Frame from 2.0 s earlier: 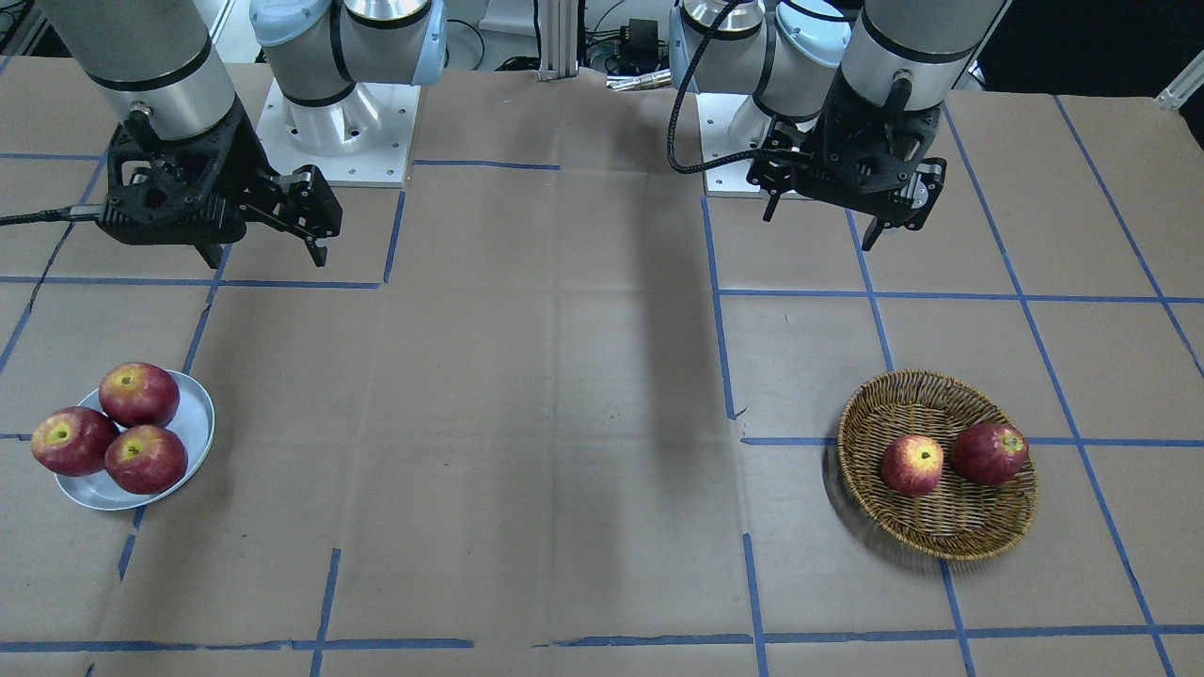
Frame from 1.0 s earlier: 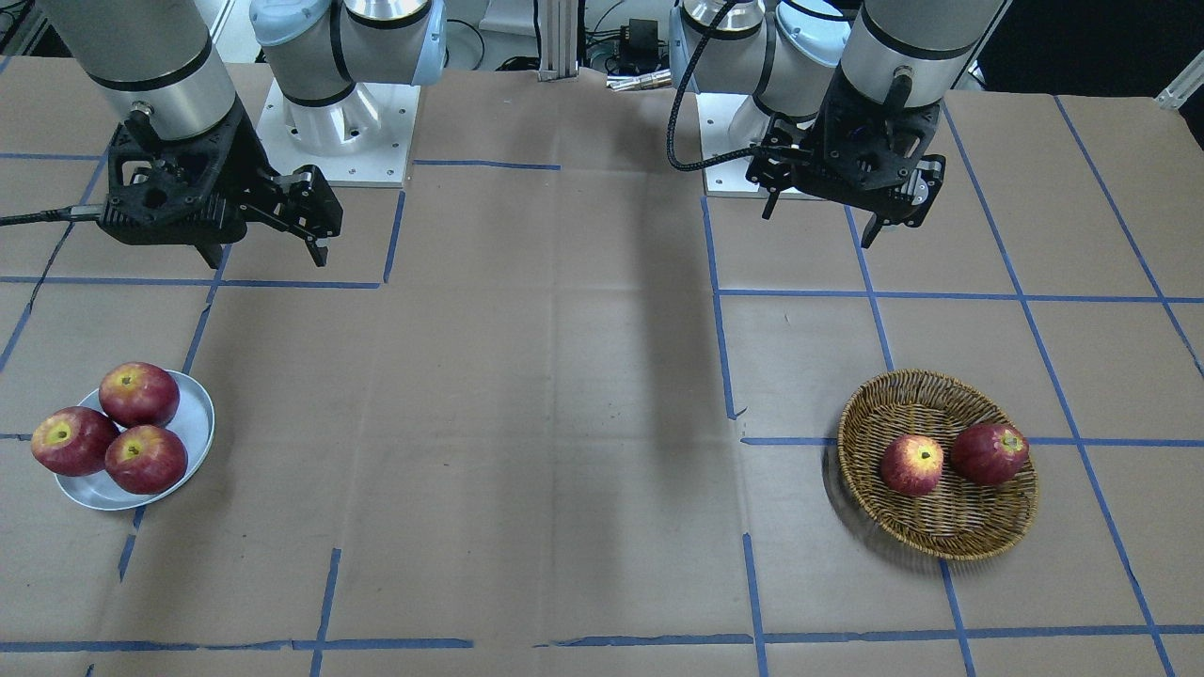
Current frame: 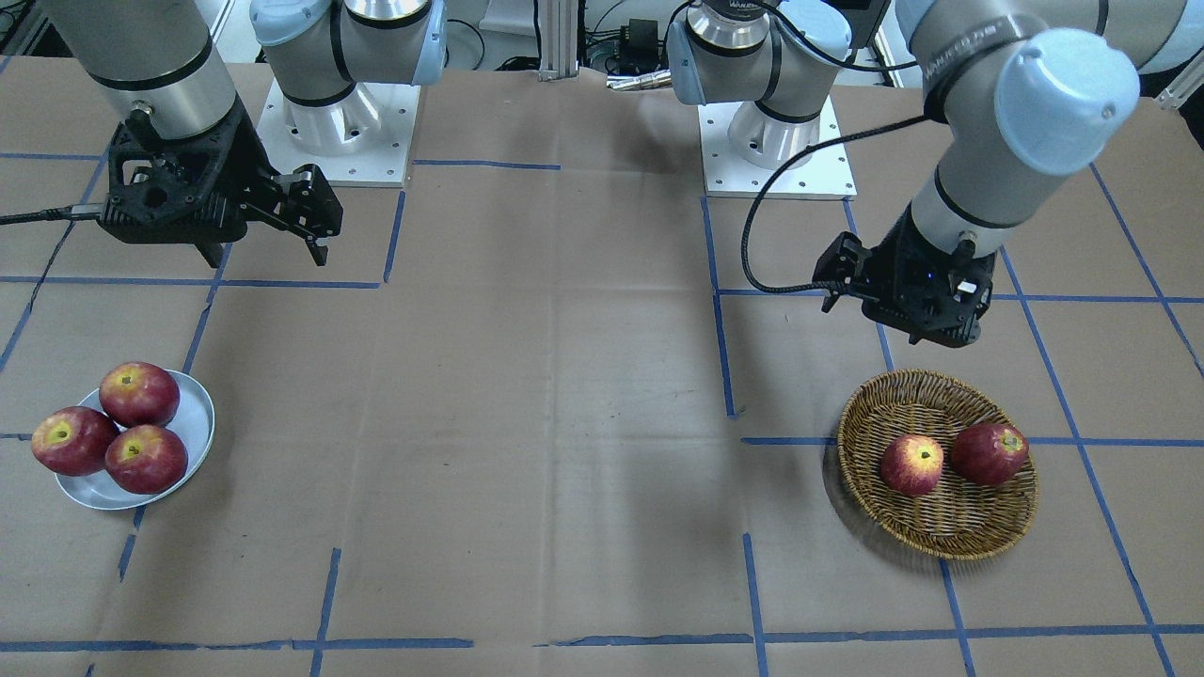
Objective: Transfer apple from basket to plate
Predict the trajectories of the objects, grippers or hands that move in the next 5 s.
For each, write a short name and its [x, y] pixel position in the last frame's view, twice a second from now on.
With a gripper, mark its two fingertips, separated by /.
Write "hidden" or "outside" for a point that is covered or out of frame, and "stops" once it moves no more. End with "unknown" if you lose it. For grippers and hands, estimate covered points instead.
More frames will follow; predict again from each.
red-yellow apple: [912, 464] [912, 464] [913, 465] [915, 467] [918, 463] [794, 438] [665, 413] [589, 428] [551, 457] stops
robot's left gripper: [908, 337]/[829, 309] [947, 439]/[874, 406] [954, 476]/[887, 443] [938, 481]/[884, 454] [932, 469]/[894, 451] [844, 436]/[803, 423] [678, 403]/[638, 395] [598, 436]/[561, 428] [572, 461]/[535, 451] [582, 461]/[525, 446] [649, 413]/[574, 394]

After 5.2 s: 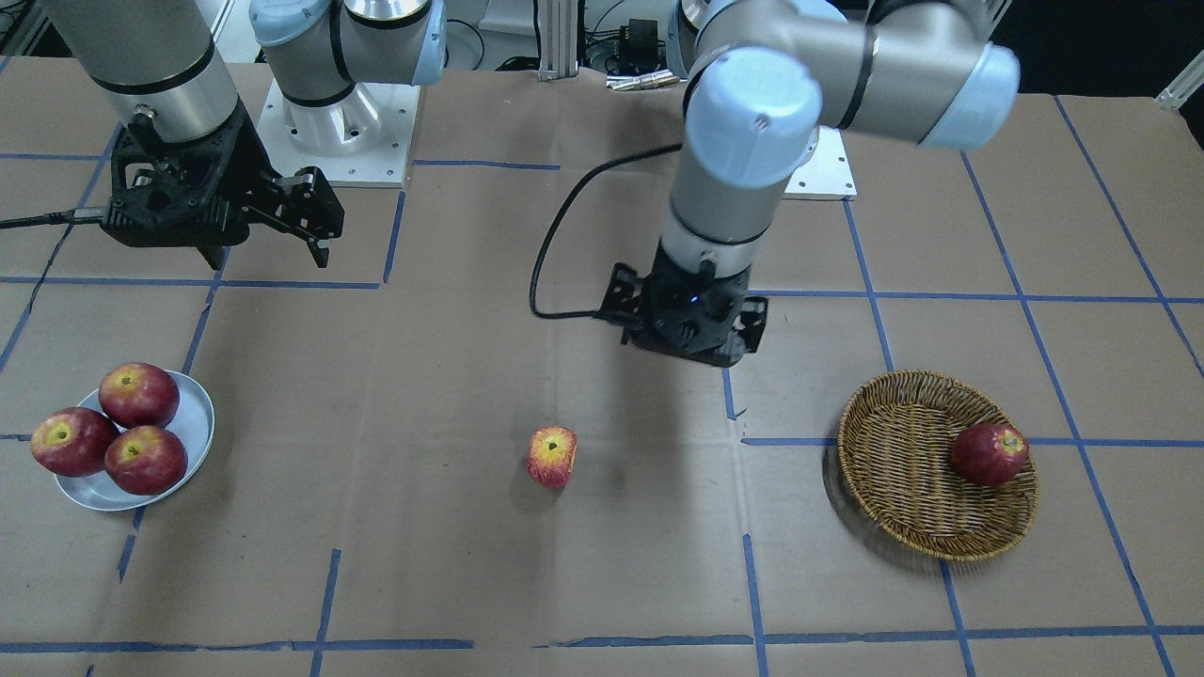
red-yellow apple: [551, 457] [551, 457] [551, 457] [551, 457] [551, 457] [551, 457] [551, 457] [554, 456] [476, 446] [321, 428] [185, 413]
robot's left gripper: [710, 361]/[630, 341] [837, 248]/[750, 231] [860, 243]/[772, 230] [862, 247]/[775, 235] [863, 249]/[775, 237] [862, 249]/[775, 237] [862, 250]/[775, 237] [862, 249]/[775, 237] [862, 248]/[774, 236] [863, 240]/[775, 228] [864, 239]/[776, 227]
robot's right gripper: [322, 260]/[226, 261] [329, 264]/[232, 264] [432, 299]/[340, 300] [541, 346]/[459, 346] [583, 398]/[509, 397] [584, 434]/[514, 433] [587, 453]/[520, 453] [580, 458]/[527, 458] [561, 444]/[522, 443] [425, 417]/[378, 415] [191, 412]/[137, 414]

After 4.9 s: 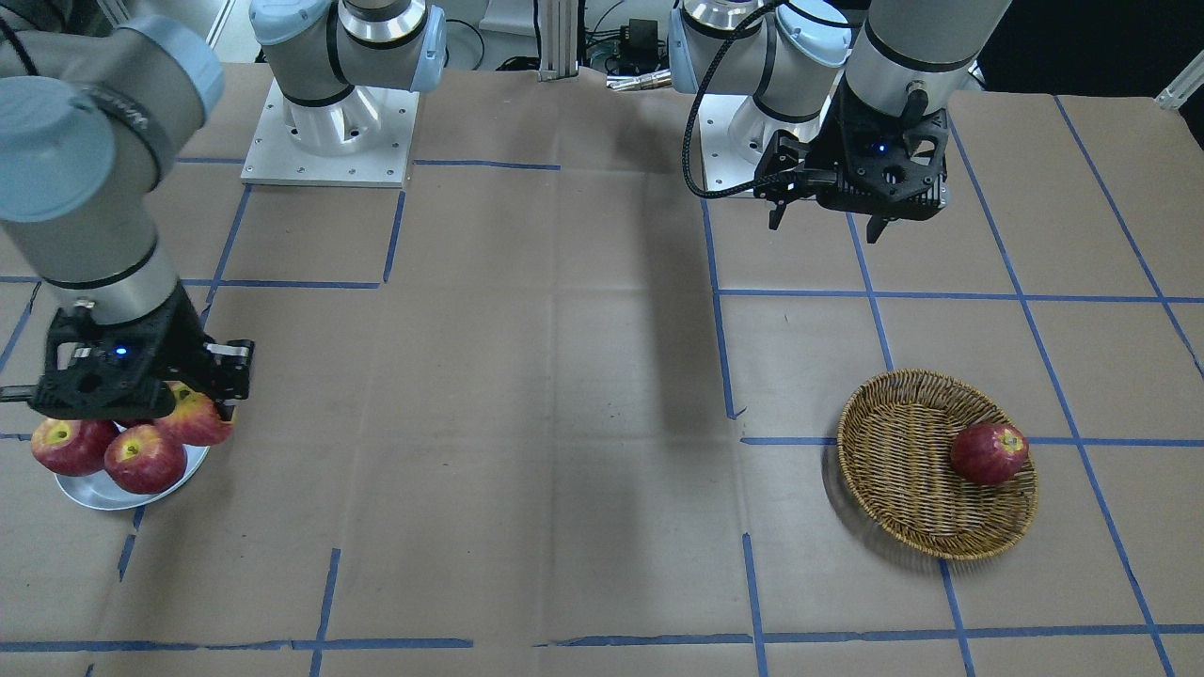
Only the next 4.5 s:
red-yellow apple: [196, 414] [143, 410] [91, 406] [80, 406] [86, 408] stops
robot's right gripper: [231, 412]/[178, 413] [87, 404]/[35, 411] [98, 404]/[51, 413] [119, 413]/[74, 421] [123, 408]/[45, 422] [87, 387]/outside [163, 310]/[68, 322] [285, 274]/[193, 272] [322, 268]/[229, 263] [322, 270]/[230, 266]

